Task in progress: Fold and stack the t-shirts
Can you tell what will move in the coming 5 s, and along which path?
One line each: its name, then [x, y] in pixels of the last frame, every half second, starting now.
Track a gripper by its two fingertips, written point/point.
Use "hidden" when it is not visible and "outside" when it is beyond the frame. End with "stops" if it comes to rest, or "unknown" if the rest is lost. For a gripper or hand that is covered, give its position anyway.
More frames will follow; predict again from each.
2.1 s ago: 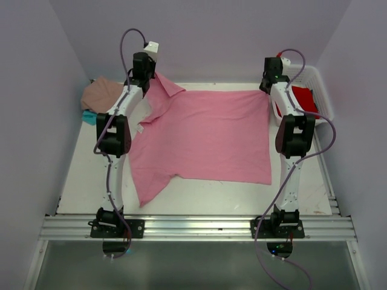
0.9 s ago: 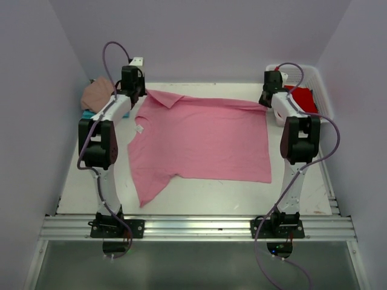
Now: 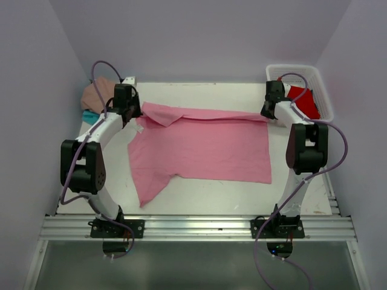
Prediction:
robot's left gripper: [138, 111]/[138, 111] [138, 120]/[138, 120] [138, 129]/[138, 128] [137, 136]/[137, 136] [136, 135]/[136, 135] [137, 133]/[137, 133] [142, 121]/[142, 121] [147, 110]/[147, 110] [150, 110]/[150, 110] [151, 110]/[152, 110] [153, 113]/[153, 113]
robot's right gripper: [269, 116]/[269, 116] [269, 121]/[269, 121] [268, 124]/[268, 124] [267, 126]/[267, 126] [260, 127]/[272, 131] [254, 116]/[254, 116] [195, 135]/[195, 135] [175, 129]/[181, 129] [165, 143]/[171, 143] [162, 134]/[169, 134] [165, 135]/[166, 135]

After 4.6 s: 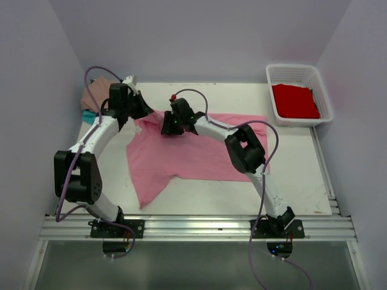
robot's left gripper: [152, 111]/[152, 110] [153, 113]/[153, 113] [152, 113]/[152, 113] [143, 131]/[143, 131] [138, 136]/[138, 136] [129, 153]/[148, 147] [134, 128]/[152, 123] [145, 120]/[150, 118] stops
robot's right gripper: [162, 134]/[168, 134] [167, 136]/[167, 136] [172, 134]/[173, 134] [177, 135]/[178, 135] [178, 142]/[179, 142] [181, 147]/[182, 146] [175, 145]/[179, 144] [173, 146]/[177, 145] [175, 147]/[176, 147] [179, 149]/[179, 149] [178, 151]/[188, 148]

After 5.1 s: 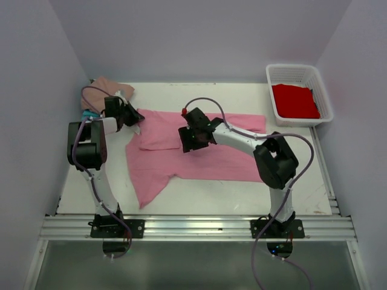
robot's left gripper: [143, 117]/[143, 117] [136, 133]/[147, 129] [140, 182]/[155, 181] [135, 201]/[152, 203] [140, 204]/[150, 206] [137, 209]/[146, 211] [140, 211]/[140, 211] [151, 181]/[152, 181] [150, 174]/[150, 174] [149, 171]/[149, 171] [148, 171]/[148, 171]
robot's right gripper: [184, 151]/[195, 148] [237, 142]/[237, 142] [243, 152]/[244, 152] [242, 155]/[243, 155] [246, 154]/[247, 154] [249, 152]/[249, 152] [249, 151]/[249, 151] [253, 157]/[267, 158] [255, 182]/[264, 186] [259, 176]/[269, 184] [267, 176]/[273, 184]

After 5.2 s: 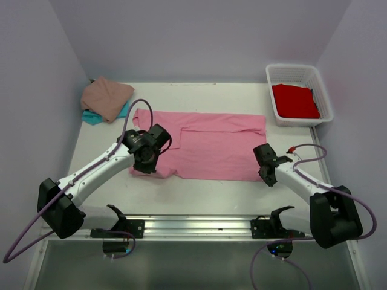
pink t-shirt: [198, 146] [198, 145] [198, 143] [200, 137] [200, 134] [200, 133] [200, 133] [200, 133] [200, 132] [201, 132] [205, 135]
robot's left gripper: [146, 172]/[147, 172] [144, 169]/[144, 169] [139, 152]/[140, 152] [139, 126]/[139, 126] [138, 120]/[138, 120] [134, 115]/[134, 115] [124, 113]/[145, 113] [148, 121]/[149, 121] [165, 147]/[165, 147] [162, 144]/[163, 144] [163, 126]/[163, 126]
robot's right gripper: [266, 176]/[270, 181] [266, 176]/[266, 176] [268, 165]/[268, 165] [272, 150]/[272, 150] [269, 134]/[269, 134] [266, 131]/[267, 131] [259, 125]/[275, 133] [269, 112]/[269, 112] [253, 139]/[253, 139] [252, 143]/[252, 143] [240, 170]/[240, 170]

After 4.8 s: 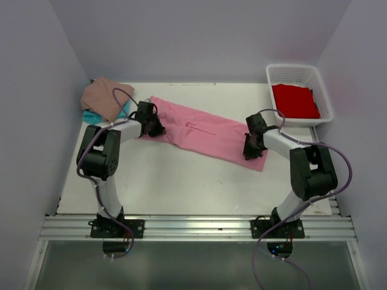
pink t-shirt: [204, 132] [207, 138] [209, 138] [209, 140] [208, 141] [206, 142] [197, 149] [196, 153] stops
robot's left gripper: [164, 132]/[164, 132] [171, 117]/[171, 117] [177, 120]/[177, 120] [170, 121]/[170, 120] [169, 120]/[169, 120] [172, 115]/[172, 115] [178, 109]/[178, 109] [179, 105]/[179, 100] [171, 110]/[174, 102] [179, 141]/[186, 134] [179, 139]/[187, 132]
robot's right gripper: [246, 158]/[246, 158] [229, 195]/[229, 195] [225, 180]/[225, 180] [253, 177]/[253, 177] [249, 184]/[249, 184] [236, 190]/[236, 190] [197, 209]/[197, 209] [192, 204]/[193, 204] [193, 195]/[198, 194] [199, 201]/[205, 199] [201, 204]/[203, 204]

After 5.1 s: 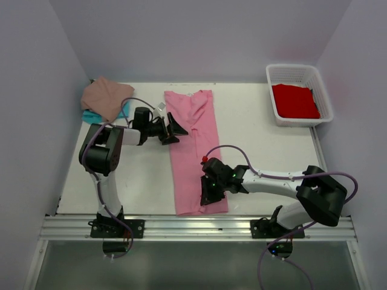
robot's right gripper: [201, 204]/[202, 204] [197, 206]/[204, 205] [194, 203]/[200, 202] [201, 199]/[208, 198] [201, 200]/[206, 199] [196, 199]/[200, 198] [196, 200]/[199, 200] [193, 205]/[196, 204] [191, 204]/[196, 203] [190, 199]/[194, 198] [190, 200]/[196, 198]

